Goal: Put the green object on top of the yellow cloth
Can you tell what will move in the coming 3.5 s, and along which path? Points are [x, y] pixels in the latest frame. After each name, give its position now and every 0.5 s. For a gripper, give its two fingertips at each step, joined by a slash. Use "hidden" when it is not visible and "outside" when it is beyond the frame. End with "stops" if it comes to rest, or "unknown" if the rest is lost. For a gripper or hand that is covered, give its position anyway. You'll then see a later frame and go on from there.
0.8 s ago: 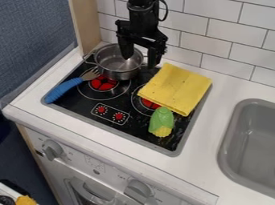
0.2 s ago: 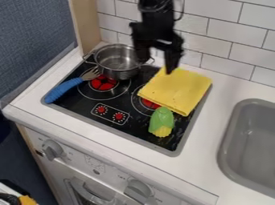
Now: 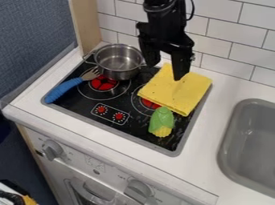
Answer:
green and yellow toy corn: [162, 122] [162, 122] [163, 117] [166, 106] [170, 94] [174, 88] [179, 86] [182, 84]
black robot gripper: [152, 65]/[178, 79] [148, 91]/[171, 109] [148, 103]/[169, 121] [153, 94]/[173, 110] [159, 86]/[177, 98] [161, 79]/[181, 89] [161, 74]/[184, 84] [161, 70]/[186, 79]

